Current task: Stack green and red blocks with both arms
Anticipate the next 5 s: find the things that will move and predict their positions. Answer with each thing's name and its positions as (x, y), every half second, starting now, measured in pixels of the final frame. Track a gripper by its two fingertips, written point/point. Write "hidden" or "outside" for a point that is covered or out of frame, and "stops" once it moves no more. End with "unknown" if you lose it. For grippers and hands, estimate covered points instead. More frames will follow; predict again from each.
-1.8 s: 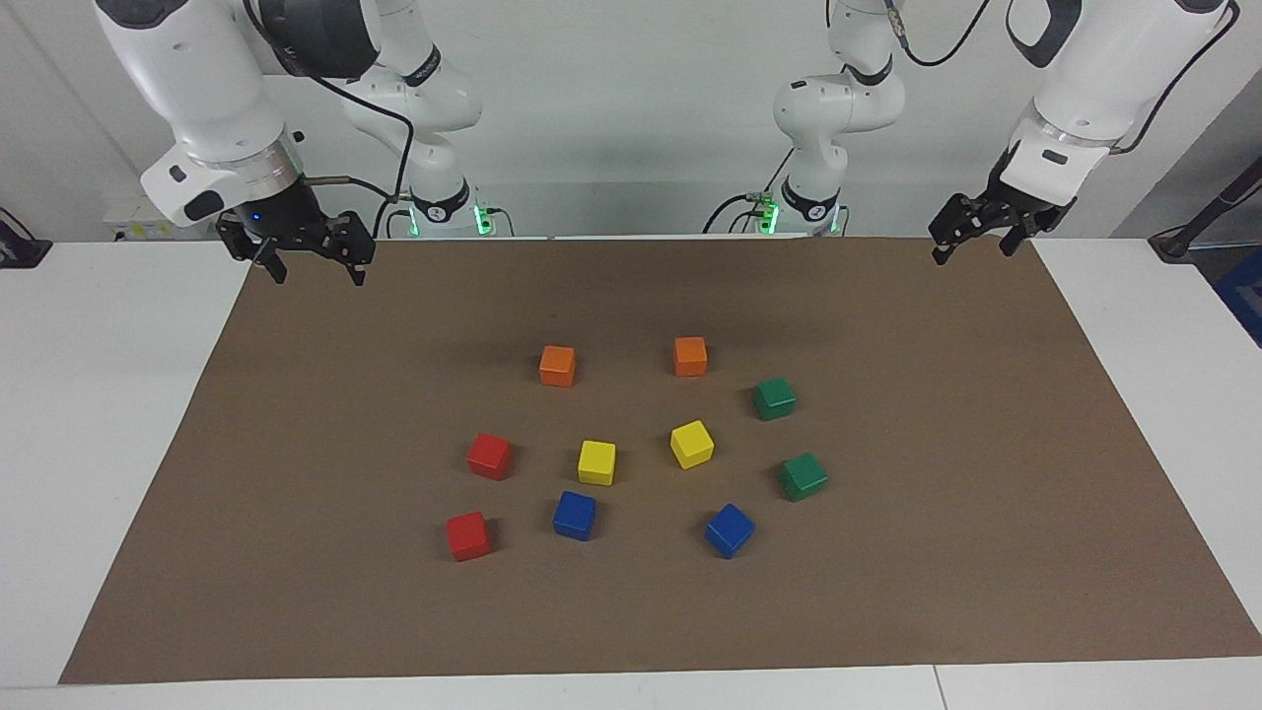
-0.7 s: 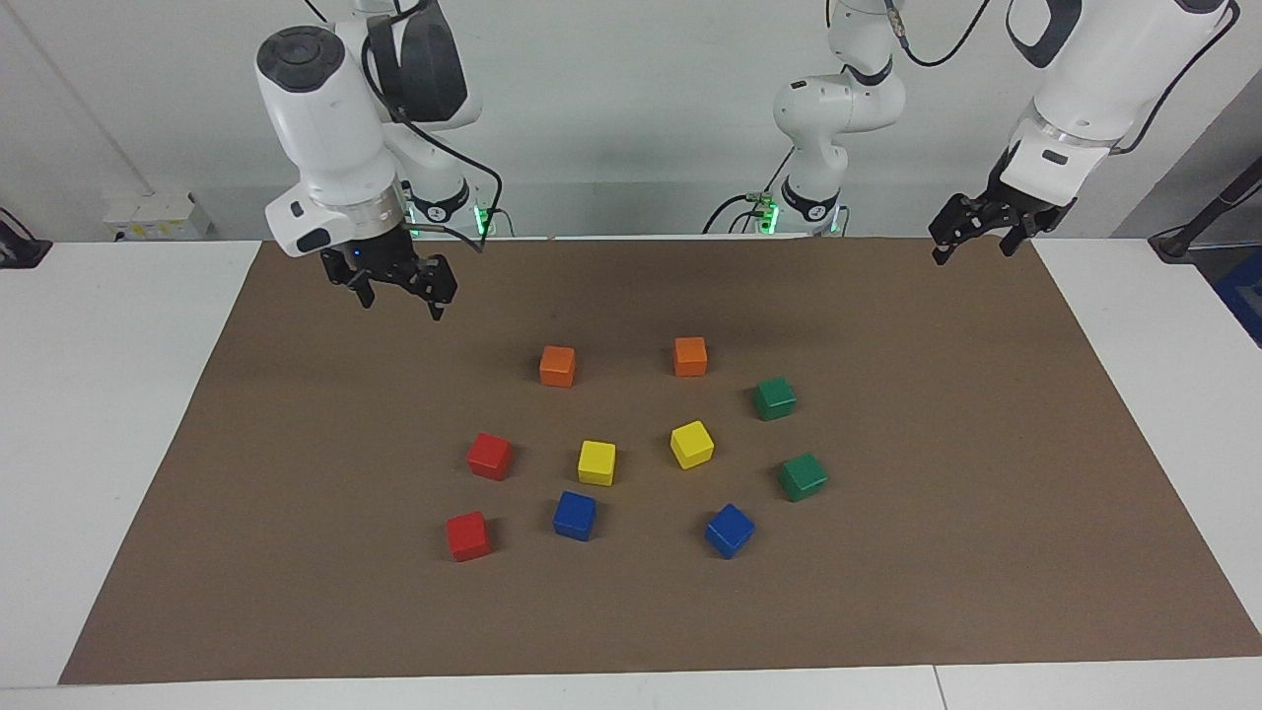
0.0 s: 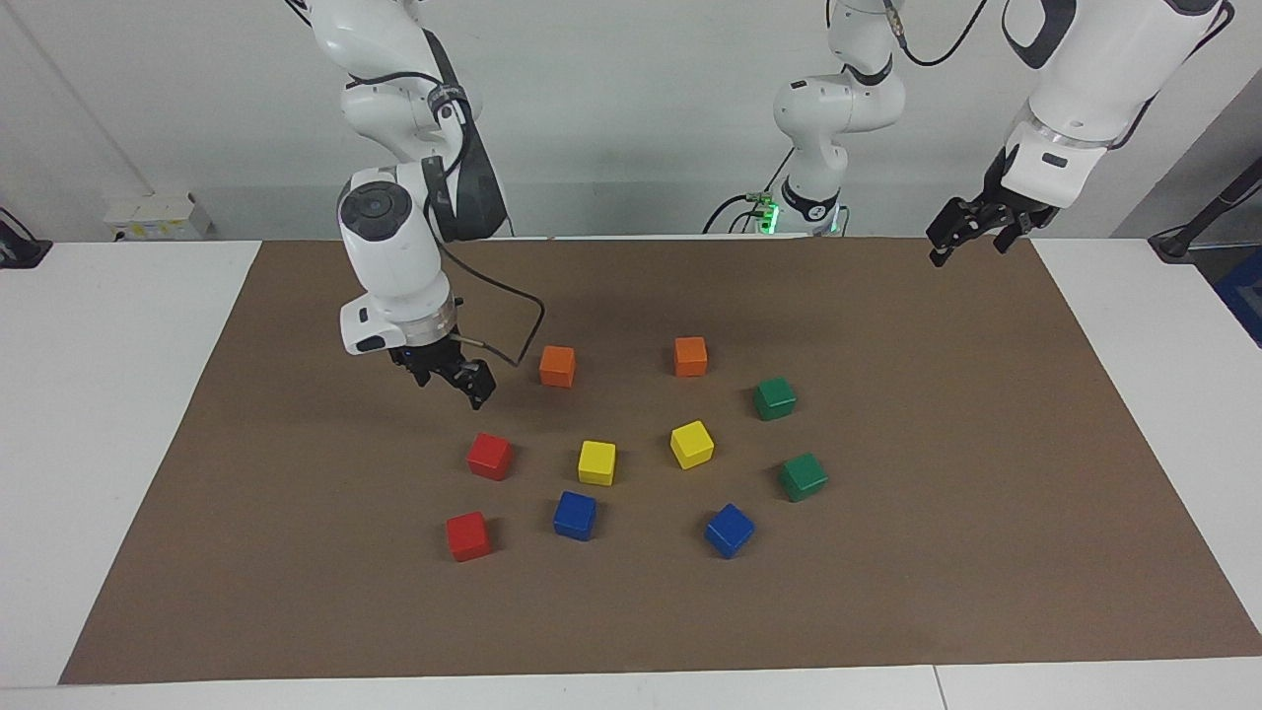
red block: (491, 456) (491, 456) (491, 456) (490, 457) (488, 458) (486, 459) (470, 459) (408, 458) (363, 459) stops
green block: (775, 398) (775, 398) (775, 398) (775, 398) (807, 395) (900, 387) (954, 388) (943, 394) stops
robot's left gripper: (941, 260)/(1000, 247) (840, 329)/(894, 315) (774, 383)/(822, 370) (741, 396)/(788, 385) (759, 403)/(786, 396) (903, 377)/(933, 374) (929, 388)/(957, 386) (915, 397)/(953, 394) (897, 420)/(947, 406) (792, 484)/(840, 461) (783, 496)/(829, 475)
robot's right gripper: (425, 382)/(475, 404) (436, 402)/(484, 424) (462, 429)/(510, 448) (465, 443)/(513, 460) (461, 450)/(509, 468) (471, 455)/(508, 469) (470, 457)/(499, 466) (366, 449)/(400, 450) (350, 465)/(383, 465) (341, 463)/(392, 463) (346, 439)/(410, 435)

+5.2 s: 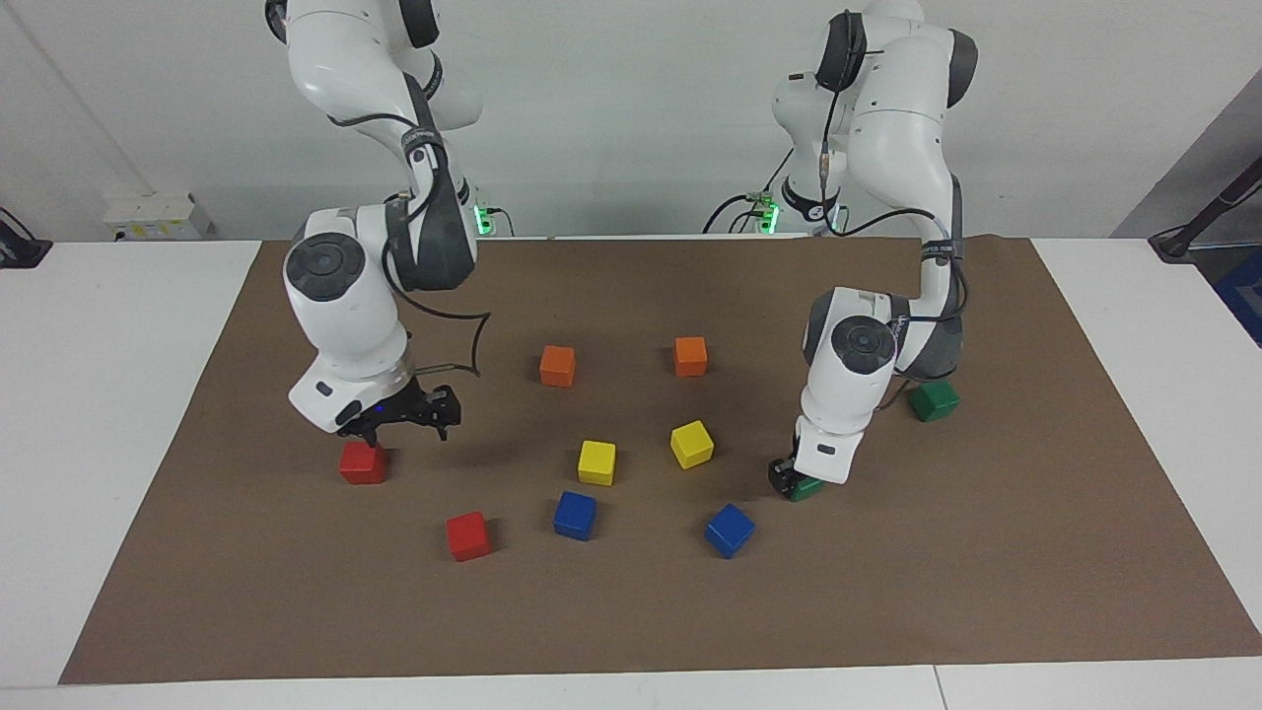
red block: (467, 536) (467, 536) (467, 536) (467, 536) (467, 536) (472, 536) (465, 532) (391, 489) (340, 451) stops
green block: (801, 477) (851, 455) (947, 436) (954, 449) (949, 448) (973, 404) (970, 391) (964, 390) stops
robot's left gripper: (787, 493)/(822, 476) (841, 468)/(869, 455) (930, 448)/(961, 441) (936, 463)/(965, 456) (933, 463)/(962, 457) (952, 412)/(983, 407) (946, 404)/(975, 400) (943, 404)/(970, 400) (939, 398)/(967, 394) stops
robot's right gripper: (373, 441)/(438, 435) (414, 494)/(478, 483) (437, 532)/(499, 519) (435, 539)/(497, 525) (444, 542)/(497, 531) (452, 543)/(490, 535) (451, 542)/(486, 535) (362, 488)/(400, 484) (327, 451)/(362, 450) stops

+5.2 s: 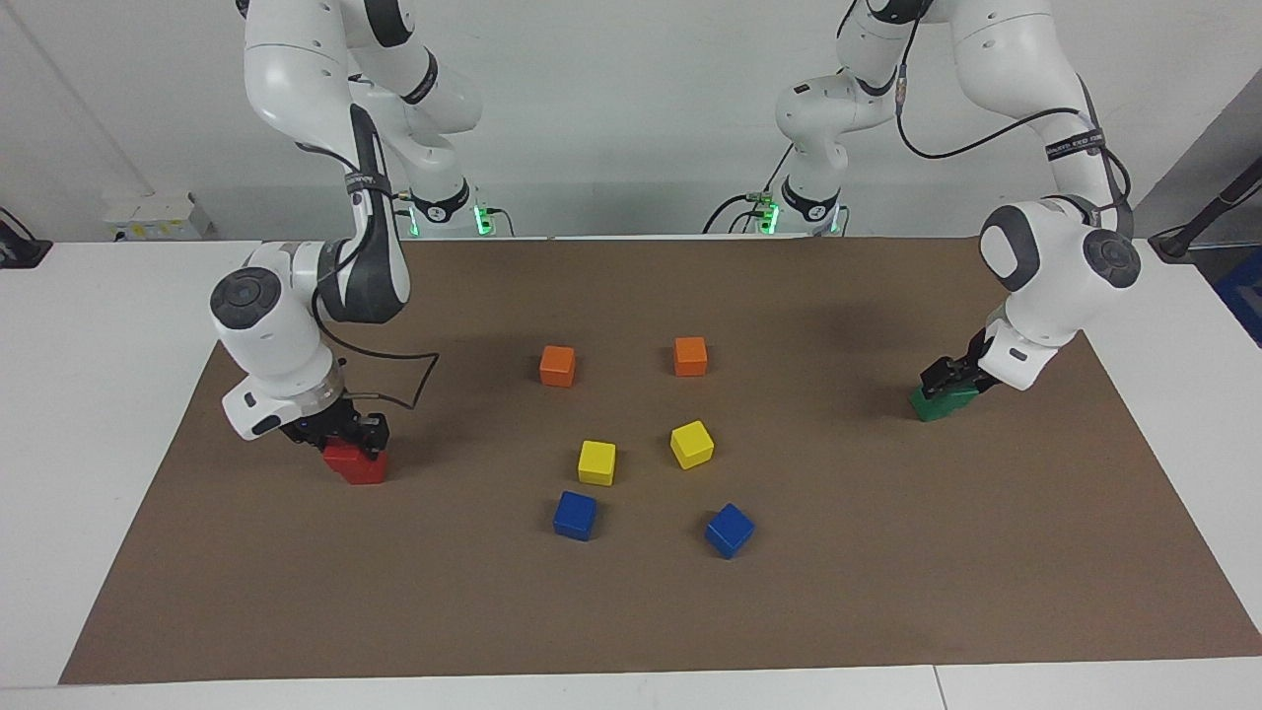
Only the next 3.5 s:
robot's left gripper: (931, 394)/(979, 388) (971, 329)/(1027, 324) (958, 280)/(1021, 279) (962, 279)/(1025, 276) (966, 274)/(1029, 270) (969, 273)/(1031, 269) (962, 272)/(1025, 269) (953, 271)/(1017, 268)
robot's right gripper: (329, 450)/(372, 454) (324, 431)/(384, 435) (300, 332)/(372, 333) (300, 264)/(373, 267) stops

